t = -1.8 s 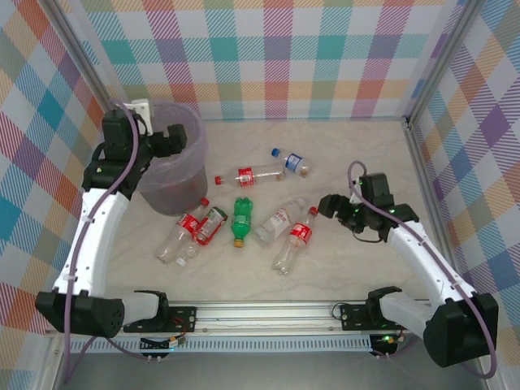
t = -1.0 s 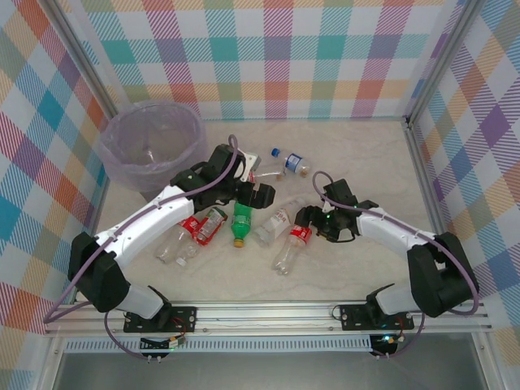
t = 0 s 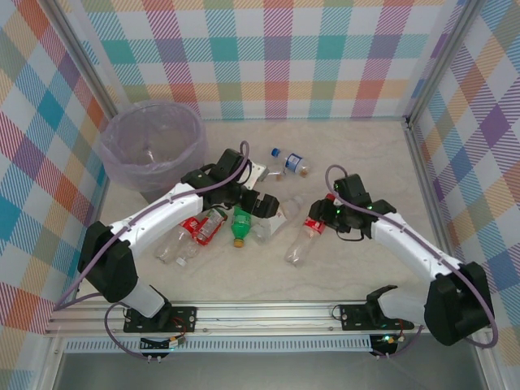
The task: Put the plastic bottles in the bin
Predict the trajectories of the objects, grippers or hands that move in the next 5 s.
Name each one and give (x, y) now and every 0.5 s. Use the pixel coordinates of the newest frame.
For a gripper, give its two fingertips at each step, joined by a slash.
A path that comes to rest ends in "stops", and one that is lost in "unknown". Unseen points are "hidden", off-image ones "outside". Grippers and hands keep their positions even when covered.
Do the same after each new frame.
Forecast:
clear cola bottle with red label and cap: (309, 232) (301, 205) (296, 185) (295, 183) (266, 145) (161, 105) (140, 109) (145, 123) (150, 137) (158, 151) (167, 162)
robot's left gripper: (251, 198)/(275, 208) (285, 206)/(305, 215) (288, 198)/(306, 202) (289, 195)/(304, 198) (261, 163)/(280, 167) (140, 102)/(157, 98) (137, 138)/(152, 133) (135, 151)/(160, 143) (135, 150)/(165, 140) (126, 128)/(158, 118) (150, 134)/(181, 129)
robot's right gripper: (313, 214)/(326, 220) (300, 184)/(312, 188) (295, 169)/(307, 172) (293, 166)/(311, 172) (309, 166)/(331, 173) (307, 174)/(330, 181) (305, 175)/(329, 182) (302, 173)/(324, 180) (300, 174)/(323, 181) (300, 173)/(323, 180) (301, 171)/(325, 176)

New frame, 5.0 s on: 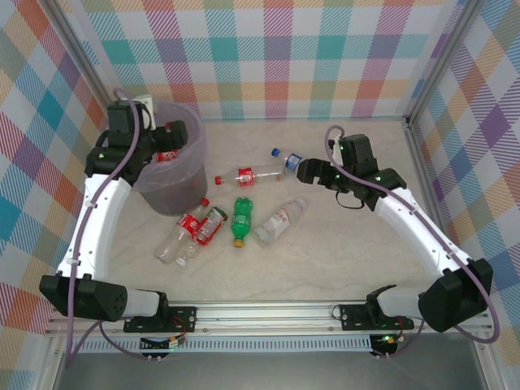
small bottle with blue label and cap: (292, 163) (292, 163) (292, 163) (294, 159) (296, 173) (299, 187) (294, 190) (258, 174) (201, 144) (145, 115) hidden
robot's left gripper: (149, 133)/(180, 129) (209, 167)/(239, 171) (243, 199)/(268, 199) (249, 198)/(273, 195) (258, 195)/(281, 189) (282, 187)/(299, 176) (287, 189)/(302, 179) (288, 187)/(298, 181) (254, 126)/(267, 122) (131, 95)/(150, 90) (130, 140)/(149, 137)
robot's right gripper: (301, 172)/(325, 176) (297, 173)/(321, 162) (288, 170)/(309, 157) (295, 173)/(310, 166) (303, 172)/(316, 166) (300, 201)/(313, 196) (290, 206)/(302, 201) (288, 210)/(308, 203) (310, 163)/(336, 164) (296, 171)/(320, 176) (293, 169)/(317, 173)

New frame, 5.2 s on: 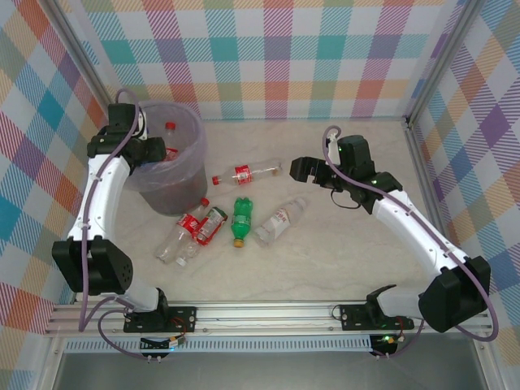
clear bottle with white label and cap: (279, 222) (279, 222) (279, 222) (280, 221) (283, 215) (287, 209) (289, 205) (287, 207) (287, 202) (259, 176) (180, 126)
robot's left gripper: (140, 153)/(158, 151) (151, 155)/(179, 151) (138, 136)/(170, 134) (168, 134)/(200, 139) (214, 201)/(240, 205) (240, 205)/(263, 206) (273, 210)/(295, 217) (278, 210)/(291, 214) (278, 207)/(291, 212) (266, 162)/(281, 165) (151, 107)/(166, 100)
robot's right gripper: (292, 168)/(316, 173) (291, 167)/(315, 172) (295, 170)/(318, 177) (292, 204)/(312, 215) (282, 206)/(295, 215) (288, 198)/(300, 205) (290, 189)/(301, 194) (285, 192)/(298, 197) (303, 176)/(324, 182) (323, 169)/(345, 178) (320, 166)/(341, 175)

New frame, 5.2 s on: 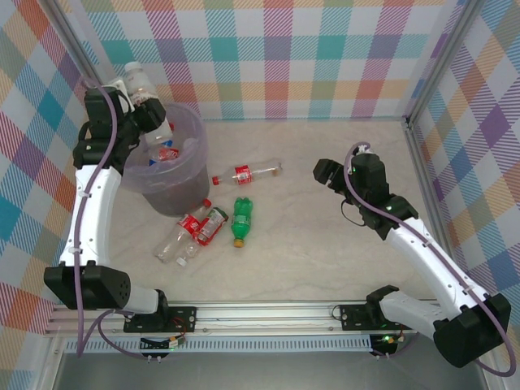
small bottle with blue label and cap: (160, 155) hidden hidden hidden hidden (141, 153) hidden (141, 153) stops
clear bottle with white label and cap: (149, 106) (167, 132) (176, 139) (179, 137) stops
robot's left gripper: (143, 114)/(158, 107) (162, 143)/(176, 138) (159, 153)/(185, 145) (160, 146)/(178, 141) (174, 155)/(187, 151) (156, 140)/(185, 134) (138, 143)/(178, 145) (201, 188)/(235, 196) (225, 217)/(253, 223) (236, 221)/(259, 226) (243, 218)/(261, 222)
robot's right gripper: (320, 165)/(341, 175) (320, 165)/(342, 174) (320, 165)/(341, 174) (319, 165)/(341, 174) (318, 166)/(339, 175) (305, 168)/(327, 177) (311, 166)/(337, 177) (328, 166)/(353, 179) stops

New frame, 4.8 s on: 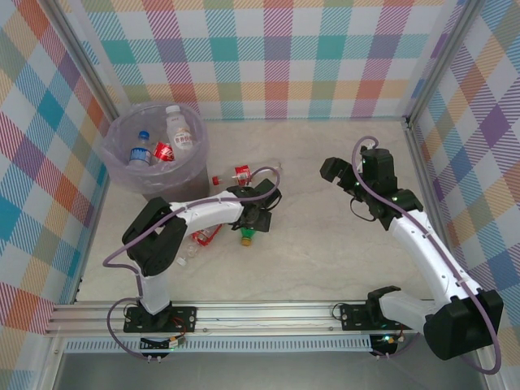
green bottle with yellow cap: (250, 220) (253, 219) (218, 154) (185, 128) (159, 130) (158, 144) stops
robot's left gripper: (240, 219)/(261, 223) (244, 217)/(261, 221) (241, 158)/(259, 160) (148, 117)/(164, 110) (143, 135)/(173, 125) (139, 141)/(159, 137) (127, 134)/(155, 129) (183, 118)/(215, 127) (257, 155)/(280, 174) (249, 166)/(271, 182) (242, 159)/(264, 174)
robot's right gripper: (327, 167)/(351, 180) (327, 167)/(351, 179) (326, 170)/(350, 182) (324, 169)/(349, 182) (324, 170)/(348, 182) (322, 170)/(346, 182) (321, 169)/(345, 181) (322, 169)/(345, 181) (333, 166)/(357, 179) (345, 170)/(369, 184) (349, 172)/(373, 186)

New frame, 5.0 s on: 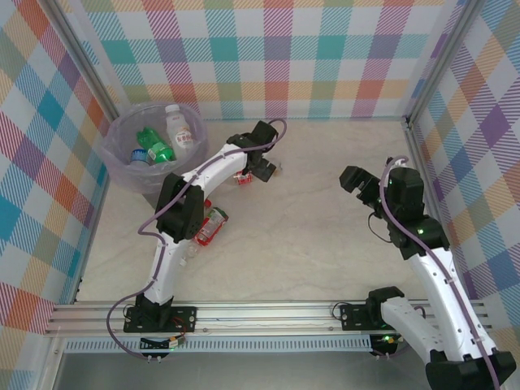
green bottle with yellow cap: (156, 146) (156, 146) (156, 146) (156, 146) (156, 146) (157, 147) (157, 148) (157, 148) (157, 150) (154, 158) (156, 158)
slim clear bottle with red label and cap: (248, 173) (249, 174) (255, 182) (259, 178) (250, 164) (212, 148) (173, 132) (159, 128) (160, 134) (161, 143) (164, 141)
large clear bottle with red label and cap: (180, 232) (180, 232) (180, 232) (180, 232) (180, 232) (180, 232) (180, 232) (180, 232) (180, 232) (185, 238) (193, 245)
white-capped bottle with red and green label: (203, 235) (203, 235) (203, 235) (203, 235) (203, 235) (203, 235) (203, 235) (203, 235) (203, 235) (210, 242) (218, 249)
robot's left gripper: (242, 157)/(264, 172) (244, 167)/(263, 180) (247, 172)/(266, 184) (253, 180)/(266, 189) (247, 136)/(263, 140) (132, 93)/(151, 86) (146, 126)/(164, 120) (143, 138)/(173, 129) (141, 121)/(166, 116) (137, 142)/(155, 138) (157, 133)/(172, 128)

